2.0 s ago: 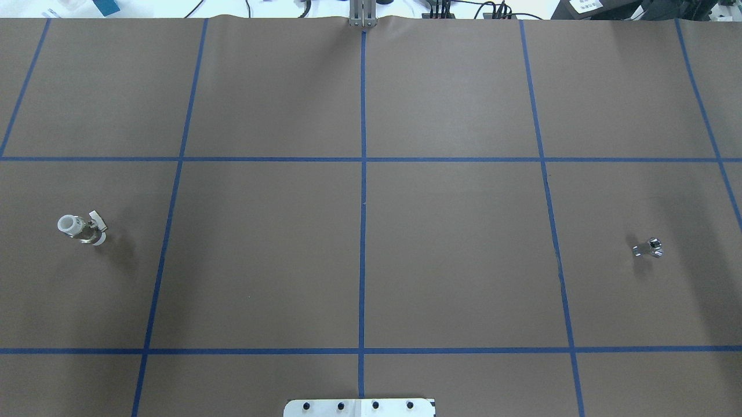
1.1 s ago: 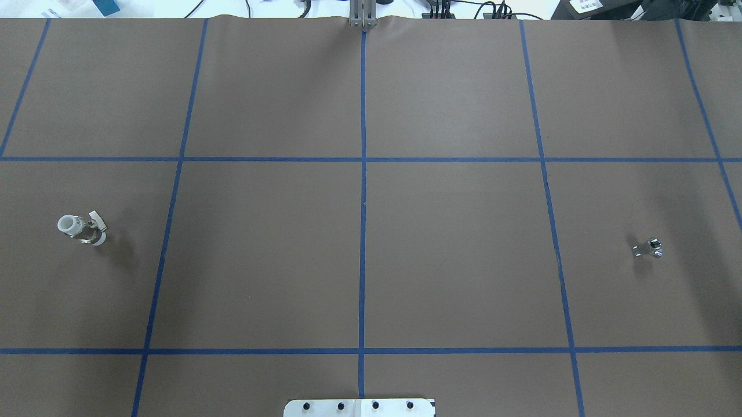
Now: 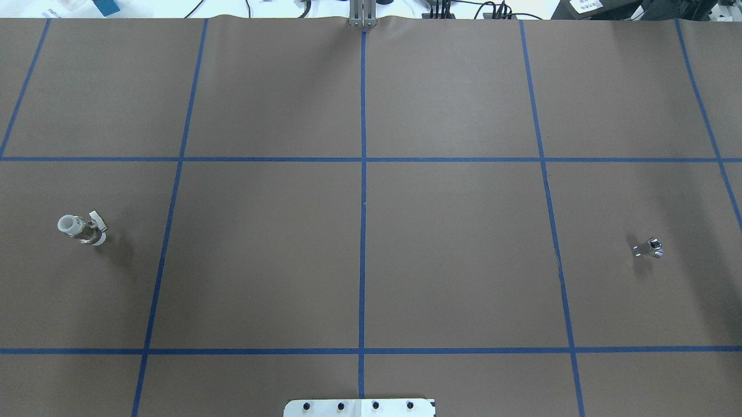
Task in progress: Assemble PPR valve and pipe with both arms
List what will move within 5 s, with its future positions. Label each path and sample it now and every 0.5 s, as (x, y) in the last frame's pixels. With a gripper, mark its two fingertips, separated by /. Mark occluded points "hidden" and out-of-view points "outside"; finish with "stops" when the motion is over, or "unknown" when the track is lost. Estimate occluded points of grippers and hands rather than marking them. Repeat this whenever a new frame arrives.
white PPR valve with handle: (83, 229) (83, 229) (84, 229) (85, 229) (87, 229) (89, 228) (141, 203) (240, 204) (337, 206) (360, 210) (363, 212)
robot's left gripper: outside (27, 168)/(67, 177) (55, 205)/(94, 217) (64, 220)/(103, 233) (69, 224)/(100, 234) (79, 225)/(98, 231) (127, 200)/(146, 204) (230, 202)/(251, 204) (330, 204)/(351, 204) (351, 206)/(372, 206) (354, 215)/(376, 215)

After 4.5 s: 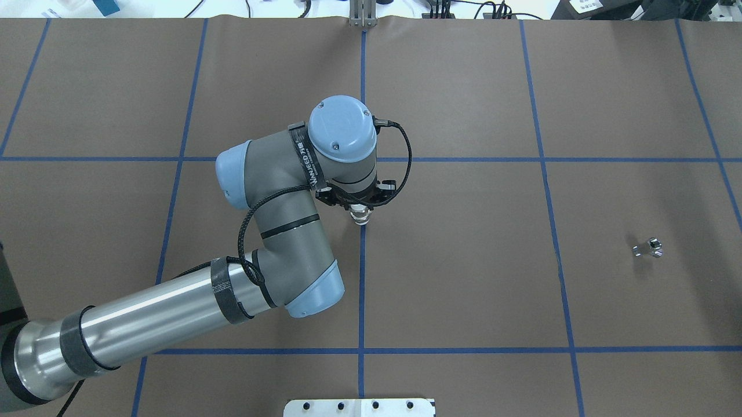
robot's left gripper: (351, 207)/(372, 206) (354, 215)/(377, 215) (347, 213)/(392, 214) (286, 194)/(339, 201) (136, 148)/(189, 168) outside outside outside stops
robot's right gripper: outside outside outside outside outside (730, 176)/outside (695, 204)/(741, 203) (650, 226)/(695, 227) (647, 239)/(681, 239) (643, 247)/(673, 247) (642, 248)/(666, 248)

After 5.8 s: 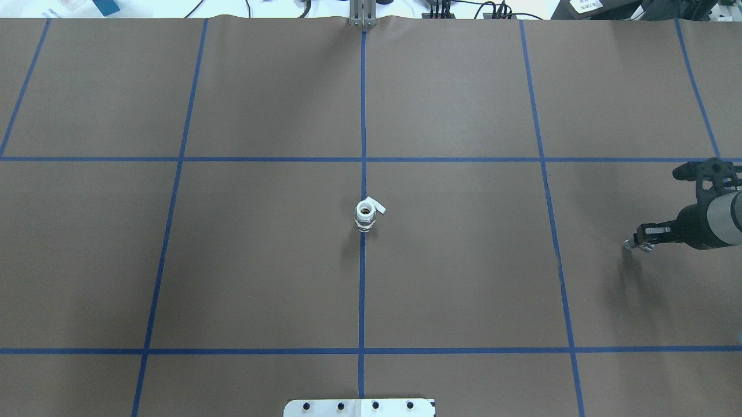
small chrome pipe fitting: (639, 243) (619, 212) (569, 187) (492, 177) (431, 178) hidden hidden hidden hidden hidden hidden
robot's right gripper: (639, 241)/(651, 241) (620, 207)/(632, 208) (576, 176)/(590, 178) (488, 173)/(503, 177) (404, 172)/(417, 180) (369, 190)/(380, 200) (359, 191)/(370, 201) stops

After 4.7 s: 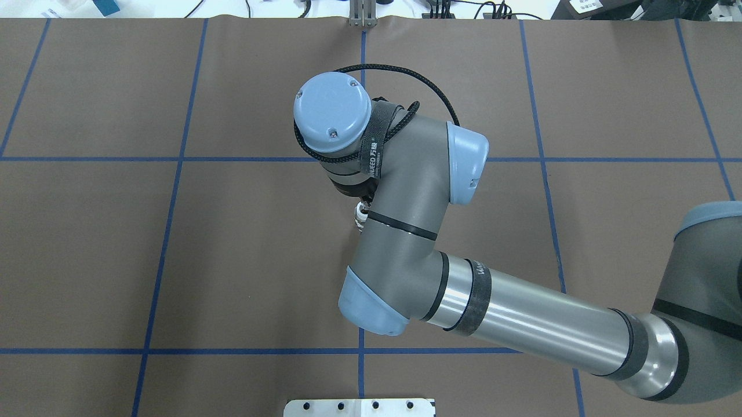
robot's right gripper: (360, 194)/(370, 203) (359, 193)/(369, 202) (359, 194)/(370, 203) (358, 197)/(369, 206) (359, 198)/(370, 207) (354, 193)/(376, 210) (352, 168)/(395, 195) (442, 101)/(492, 122) (608, 60)/(666, 67) outside outside

